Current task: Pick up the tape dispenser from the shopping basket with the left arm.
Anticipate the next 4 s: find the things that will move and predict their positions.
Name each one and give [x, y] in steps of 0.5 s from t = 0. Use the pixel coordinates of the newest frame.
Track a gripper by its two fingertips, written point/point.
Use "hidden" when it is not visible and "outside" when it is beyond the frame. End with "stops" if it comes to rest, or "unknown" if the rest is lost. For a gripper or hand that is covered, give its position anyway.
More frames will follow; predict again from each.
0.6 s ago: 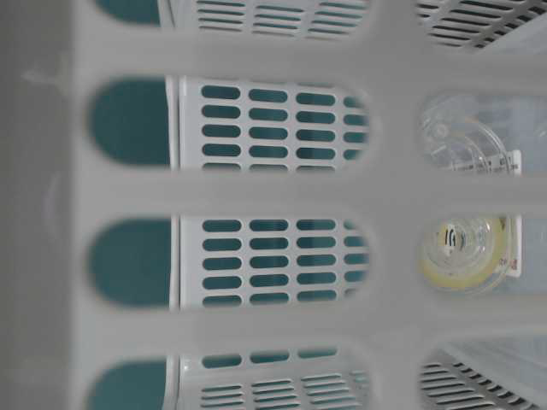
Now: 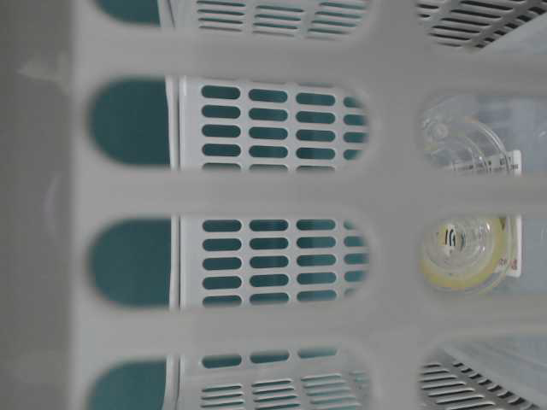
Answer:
clear tape dispenser with yellowish tape roll: [466, 207] [466, 207] [466, 207] [344, 194] [194, 179] [79, 166] [97, 161] [121, 163] [144, 165]
black robot gripper: outside outside [272, 229]/[287, 258] [217, 216]/[228, 241] [149, 199]/[156, 221] [100, 186]/[104, 205] [121, 185]/[126, 203] [146, 187]/[153, 207] [171, 190]/[181, 210]

